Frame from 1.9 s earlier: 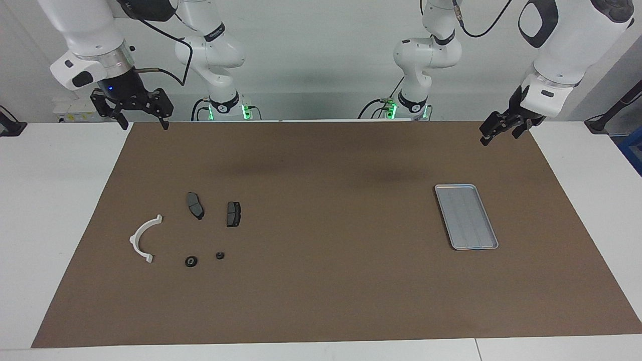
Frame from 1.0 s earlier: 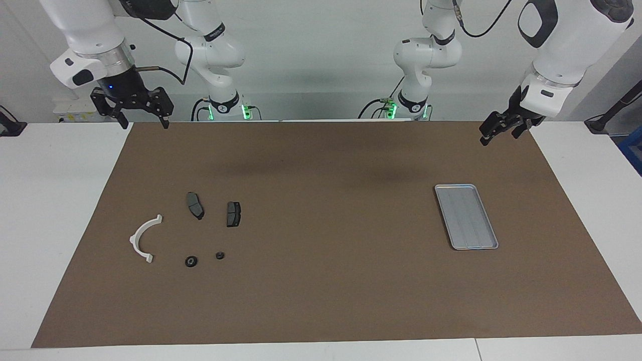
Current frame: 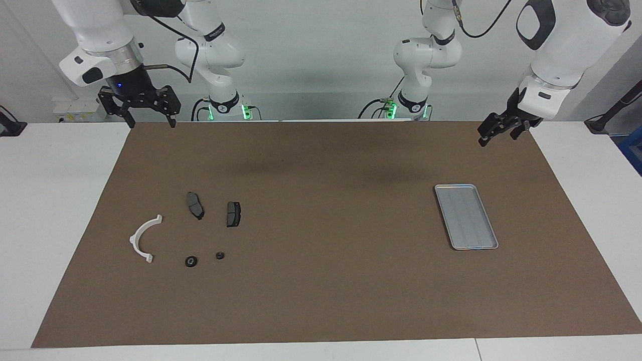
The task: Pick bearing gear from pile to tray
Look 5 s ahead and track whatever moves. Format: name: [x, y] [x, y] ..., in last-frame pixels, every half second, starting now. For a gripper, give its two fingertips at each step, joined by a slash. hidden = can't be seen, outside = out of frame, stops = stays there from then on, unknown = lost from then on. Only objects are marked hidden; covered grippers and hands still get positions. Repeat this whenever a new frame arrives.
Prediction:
small black bearing gear: [220, 256] [220, 256] [220, 256] [220, 256] [220, 256] [220, 256] [220, 256] [220, 256] [218, 254] [239, 203] [302, 162]
robot's left gripper: [484, 143]/[514, 136] [480, 145]/[509, 138] [468, 149]/[497, 141] [463, 147]/[491, 139] stops
robot's right gripper: [136, 125]/[174, 125] [185, 161]/[220, 161] [191, 211]/[222, 213] [193, 229]/[222, 233] [198, 246]/[226, 250] [202, 253]/[228, 258] [207, 254]/[226, 258] [215, 256]/[224, 258] [213, 254]/[220, 256] [220, 202]/[228, 204] [302, 153]/[309, 156]

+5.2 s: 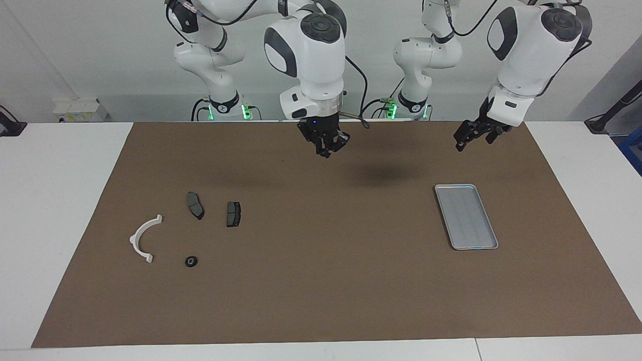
small black bearing gear: [326, 155] [343, 171] [350, 196] [348, 202] stops
robot's left gripper: [461, 148]/[489, 141] [461, 149]/[489, 142] [460, 149]/[488, 141] [460, 149]/[487, 142] [460, 150]/[488, 142] [405, 171]/[430, 161] [341, 204]/[364, 192] [341, 211]/[361, 200] [341, 209]/[359, 200] [339, 209]/[355, 201] [344, 207]/[351, 203]
robot's right gripper: [321, 153]/[328, 156] [341, 180]/[347, 183] [347, 201]/[352, 204] [344, 206]/[350, 208] [327, 199]/[347, 211] [259, 195]/[290, 204] [179, 219]/[212, 224] [167, 248]/[198, 252] [175, 258]/[204, 261] [172, 260]/[201, 264] [177, 261]/[201, 264]

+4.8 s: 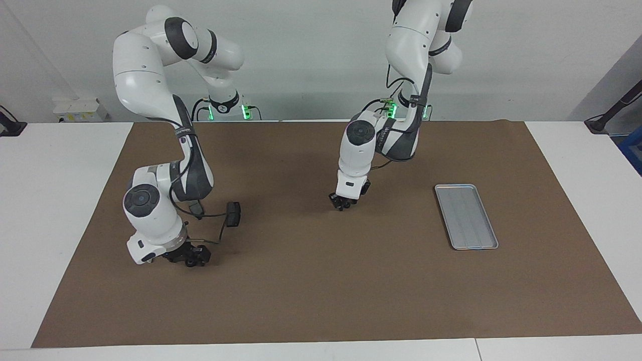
small black bearing gear: [347, 206] [353, 204] [418, 192] [442, 196] [461, 199] stops
large black bearing gear: [191, 261] [191, 261] [192, 260] [210, 223] [240, 189] [309, 172] [349, 186] [351, 201] [349, 208] stops
robot's left gripper: [341, 208]/[354, 202] [353, 204]/[358, 201] [422, 192]/[429, 190] [455, 197]/[462, 195] [463, 198]/[469, 197] [458, 199]/[464, 198] [454, 200]/[469, 197] [449, 202]/[474, 198] [437, 205]/[461, 199] [419, 206]/[442, 198] [353, 212]/[375, 201]
robot's right gripper: [173, 260]/[201, 264] [181, 262]/[197, 264] [183, 262]/[194, 264] [185, 241]/[197, 242] [239, 182]/[251, 185] [325, 162]/[336, 167] [341, 189]/[350, 193] [344, 205]/[352, 209] [343, 207]/[353, 211] [317, 214]/[341, 226] [258, 219]/[288, 224]

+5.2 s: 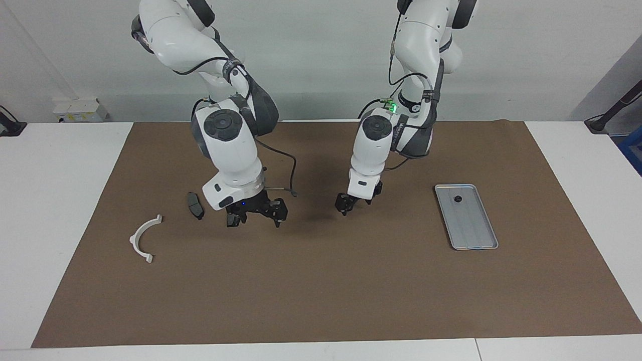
large black bearing gear: [348, 208] [348, 208] [348, 208] [349, 208] [395, 206] [450, 213] [469, 220] stops
robot's left gripper: [342, 213]/[364, 203] [339, 210]/[357, 202] [341, 210]/[356, 203] [348, 210]/[355, 205] [420, 205]/[428, 201] [466, 214]/[475, 211] [470, 226]/[479, 223] [465, 225]/[474, 223] [463, 224]/[484, 218] [480, 176]/[507, 170] [490, 149]/[517, 143]
robot's right gripper: [242, 221]/[273, 225] [225, 218]/[257, 218] [166, 198]/[202, 196] [142, 160]/[180, 160] [138, 136]/[176, 136] [139, 129]/[176, 129] stops

